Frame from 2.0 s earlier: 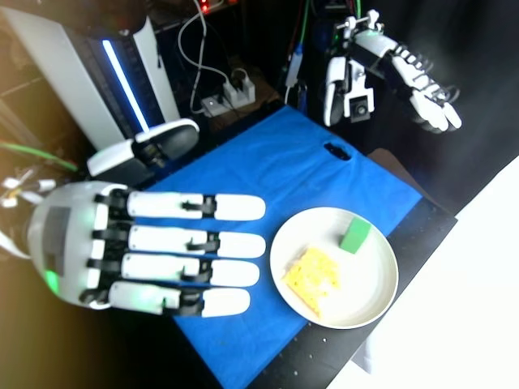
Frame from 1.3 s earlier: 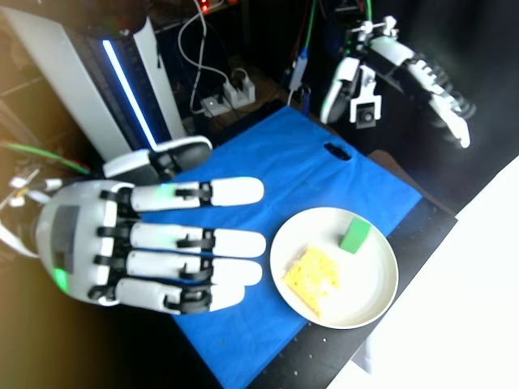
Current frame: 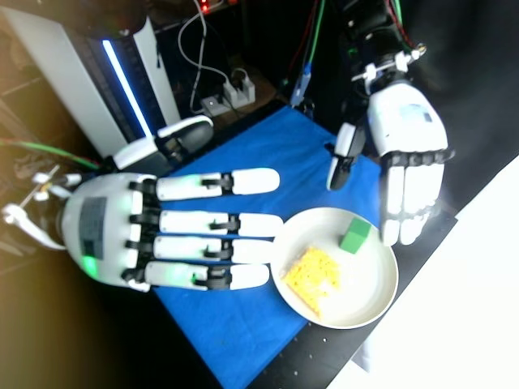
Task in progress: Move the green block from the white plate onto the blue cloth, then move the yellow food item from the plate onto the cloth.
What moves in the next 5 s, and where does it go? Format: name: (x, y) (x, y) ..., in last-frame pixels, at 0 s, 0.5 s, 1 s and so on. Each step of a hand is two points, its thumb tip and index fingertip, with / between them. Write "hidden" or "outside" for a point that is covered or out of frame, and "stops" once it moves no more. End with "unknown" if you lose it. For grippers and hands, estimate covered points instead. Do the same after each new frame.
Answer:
green block: (355, 235) (355, 235) (355, 235) (354, 233) (351, 227) (350, 203) (331, 174) (314, 160) (294, 164) (286, 171) (285, 172)
left robot hand: (209, 123)/(277, 178) (211, 125)/(277, 173) (211, 120)/(279, 168) (210, 117)/(281, 167) (209, 115)/(281, 162) (212, 117)/(281, 162) (214, 121)/(283, 170) (216, 127)/(283, 179) (216, 129)/(283, 181) (218, 131)/(284, 182) (232, 144)/(305, 191)
right robot hand: (332, 188)/(388, 243) (324, 199)/(378, 253) (323, 209)/(365, 255) (328, 213)/(359, 247) (337, 215)/(358, 240) (336, 189)/(356, 206) (323, 156)/(324, 172) (311, 142)/(305, 156) (295, 148)/(287, 161) (289, 155)/(283, 170) (286, 148)/(294, 166)

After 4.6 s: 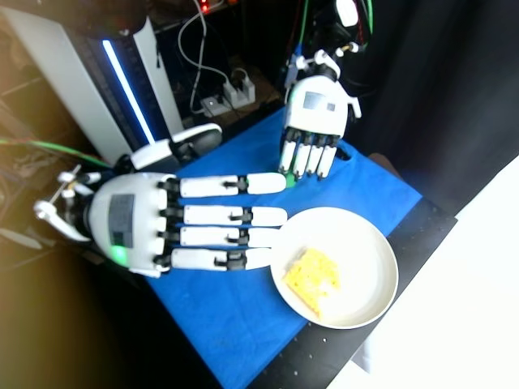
yellow food slice: (312, 280) (312, 280) (312, 280) (312, 280) (312, 280) (313, 280) (316, 282) (310, 282) (310, 241) (261, 182) (250, 193)
left robot hand: (219, 131)/(284, 182) (235, 147)/(310, 193) (251, 162)/(336, 205) (268, 177)/(362, 216) (283, 215)/(359, 253) (297, 247)/(357, 281) (306, 253)/(349, 270) (303, 255)/(329, 255) (303, 214)/(331, 207) (254, 158)/(269, 149) (245, 173)/(261, 169)
right robot hand: (288, 156)/(283, 172) (286, 146)/(297, 165) (284, 135)/(312, 157) (282, 125)/(326, 150) (279, 122)/(323, 144) (275, 120)/(320, 139) (274, 120)/(320, 139) (275, 120)/(321, 140) (285, 125)/(338, 149) (307, 119)/(367, 138) (309, 118)/(373, 132)

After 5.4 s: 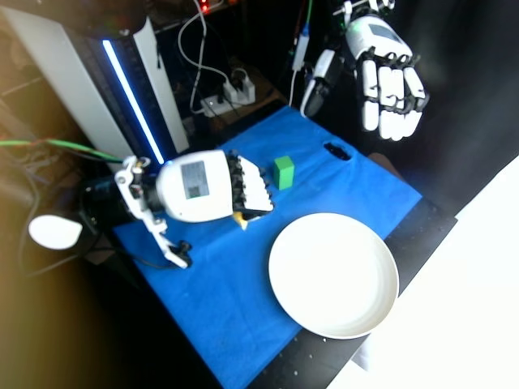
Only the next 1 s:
yellow food slice: (242, 200) (253, 194) (253, 194)
left robot hand: (238, 182)/(255, 181) (229, 168)/(292, 142) (200, 130)/(271, 120)
right robot hand: (306, 115)/(370, 129) (302, 113)/(367, 130) (286, 106)/(357, 107)

